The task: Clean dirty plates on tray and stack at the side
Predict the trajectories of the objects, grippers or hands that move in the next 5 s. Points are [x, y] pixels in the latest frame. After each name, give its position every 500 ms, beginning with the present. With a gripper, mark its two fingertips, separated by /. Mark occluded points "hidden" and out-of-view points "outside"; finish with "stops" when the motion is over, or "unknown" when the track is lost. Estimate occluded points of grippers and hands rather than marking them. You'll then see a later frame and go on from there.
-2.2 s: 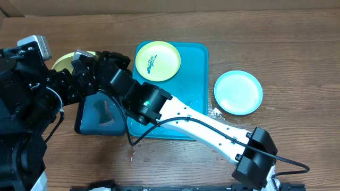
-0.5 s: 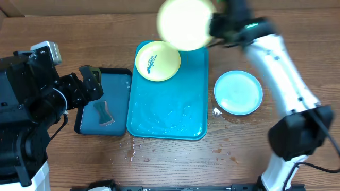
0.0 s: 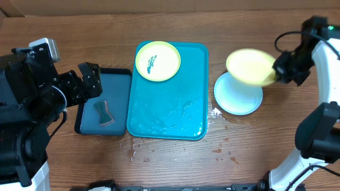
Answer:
yellow plate: [252, 67] [242, 91] [240, 92] stops
yellow plate: [158, 61] [158, 61] [158, 61] [159, 63] [163, 73] [166, 85] [165, 97] stops
robot's left gripper: [64, 78]/[98, 68] [63, 79]/[98, 68] [63, 79]/[98, 68] [64, 82]/[98, 71] [65, 86]/[99, 75] [68, 93]/[101, 82] [72, 103]/[104, 90] [94, 111]/[115, 100] [101, 112]/[112, 108] [99, 113]/[112, 107] [103, 112]/[110, 109]
robot's right gripper: [275, 81]/[275, 81] [260, 100]/[266, 103] [213, 53]/[226, 55] [173, 43]/[190, 40] [181, 67]/[182, 67] [194, 78]/[194, 78] [182, 105]/[189, 106] [186, 75]/[201, 73] [189, 81]/[204, 78] stops

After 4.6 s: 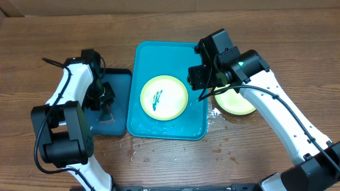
yellow plate: [164, 98] [164, 98] [164, 98] [164, 98] [164, 98] [164, 98] [163, 100] [163, 102] [163, 102] [163, 103] [161, 103]
green sponge: [105, 112] [102, 107] [98, 101] [103, 90] [107, 80] [117, 78] [136, 90] [155, 102] [157, 101] [160, 109] [146, 107]
robot's left gripper: [101, 109]/[109, 106] [106, 112]/[107, 112] [97, 98]/[97, 98] [104, 108]/[105, 108] [101, 89]/[101, 89] [129, 67]/[129, 67] [165, 85]/[165, 85] [152, 99]/[152, 99] [156, 95]/[156, 95] [167, 109]/[167, 109] [137, 106]/[137, 106]
robot's right gripper: [189, 81]/[204, 78] [189, 81]/[204, 78] [205, 71]/[216, 72] [198, 82]/[212, 82] [189, 92]/[199, 91] [187, 100]/[190, 100] [188, 100]/[188, 100] [186, 103]/[187, 103] [186, 103]/[186, 103] [187, 103]/[187, 103] [184, 104]/[184, 104]

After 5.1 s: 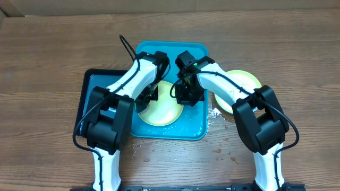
yellow plate: [160, 103] [161, 104] [163, 104] [163, 104] [164, 103] [165, 103] [164, 104] [164, 104] [164, 103] [153, 94] [101, 74]
green sponge: [142, 106] [151, 110] [161, 114] [154, 108] [159, 99] [169, 105] [151, 109] [127, 96] [117, 100] stops
robot's left gripper: [137, 102]/[137, 102] [174, 92]/[174, 92] [176, 111]/[176, 111] [145, 107]/[145, 107] [164, 87]/[164, 87] [181, 107]/[181, 107] [152, 112]/[153, 112] [117, 79]/[118, 78] [110, 101]/[116, 99] [87, 81]/[113, 68] [64, 75]/[97, 61]
robot's right gripper: [184, 104]/[184, 104] [188, 103]/[188, 103] [188, 104]/[188, 104] [187, 104]/[187, 104] [187, 104]/[187, 104] [189, 104]/[189, 104] [188, 104]/[188, 104] [188, 104]/[188, 104] [189, 107]/[190, 107] [180, 78]/[180, 78] [117, 57]/[118, 57]

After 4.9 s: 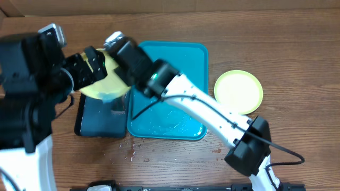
yellow plate: [104, 75] [88, 72] [93, 66] [83, 67] [75, 68] [78, 57] [75, 49] [136, 56] [196, 62] [243, 73] [236, 91]
robot's left gripper: [70, 71]/[102, 57] [51, 84]/[87, 69] [49, 83]/[85, 69] [48, 80]/[85, 66] [51, 76]/[87, 63] [53, 75]/[89, 62] [52, 73]/[88, 60] [53, 73]/[89, 60] [54, 74]/[90, 61] [54, 74]/[90, 60] [62, 72]/[95, 59]
robot's right gripper: [126, 59]/[126, 59] [114, 58]/[114, 58] [116, 51]/[116, 51] [110, 48]/[110, 48] [100, 52]/[100, 52] [106, 40]/[106, 40] [103, 35]/[103, 35] [117, 43]/[117, 43] [220, 39]/[220, 39] [263, 89]/[263, 90] [258, 91]/[263, 94]

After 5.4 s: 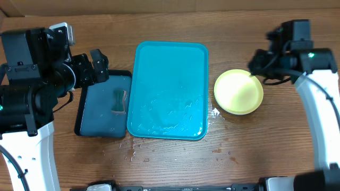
robot's left gripper: [74, 68]/[107, 60] [49, 79]/[92, 77] [55, 77]/[95, 74] [63, 70]/[100, 66] [73, 66]/[106, 62] [82, 66]/[112, 62] [90, 71]/[117, 67] [95, 75]/[120, 71] [119, 65]/[147, 68] [104, 38]/[142, 50] [77, 94]/[112, 95]
robot's right gripper: [247, 66]/[253, 67] [224, 53]/[256, 42] [221, 63]/[252, 55] [230, 84]/[261, 77] [256, 96]/[287, 94] [251, 106]/[280, 103] [250, 107]/[277, 105] stops

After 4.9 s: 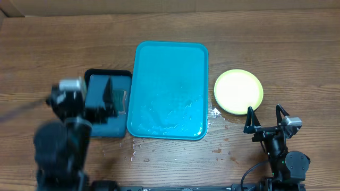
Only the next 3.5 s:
robot's left gripper: [73, 83]/[110, 83] [88, 106]/[119, 106] [93, 113]/[120, 111] stops

